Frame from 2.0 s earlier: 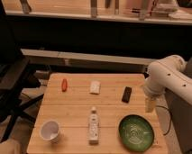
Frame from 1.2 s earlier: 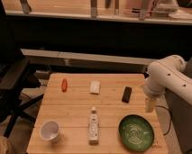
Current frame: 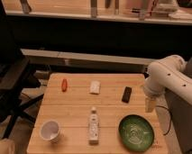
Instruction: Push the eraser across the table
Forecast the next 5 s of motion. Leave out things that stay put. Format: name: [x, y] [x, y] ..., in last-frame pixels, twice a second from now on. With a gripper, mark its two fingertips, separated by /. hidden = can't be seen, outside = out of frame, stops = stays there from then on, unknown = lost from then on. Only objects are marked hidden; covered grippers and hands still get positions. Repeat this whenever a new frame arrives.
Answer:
robot's right gripper: [148, 110]/[143, 89] [148, 107]/[142, 86] [148, 106]/[141, 85] [147, 104]/[140, 84] [146, 103]/[139, 84] [144, 102]/[137, 83] [143, 101]/[136, 83] [142, 100]/[134, 82] [141, 100]/[133, 82] [140, 99]/[133, 82] [139, 99]/[132, 81]

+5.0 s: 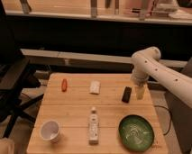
robot's right gripper: [139, 99]/[132, 81] [138, 98]/[132, 81] [138, 98]/[132, 81] [138, 98]/[132, 81] [138, 98]/[132, 81] [138, 98]/[133, 82] [138, 99]/[133, 82] [138, 99]/[133, 83] [138, 100]/[133, 84] [138, 101]/[133, 85] [138, 102]/[133, 86]

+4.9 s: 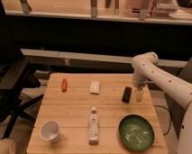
robot's right gripper: [138, 102]/[133, 86] [138, 102]/[133, 86] [138, 103]/[133, 87] [137, 104]/[132, 88] [136, 102]/[133, 93] [134, 99]/[134, 97] [135, 98]/[135, 97] [136, 98]/[136, 97] stops

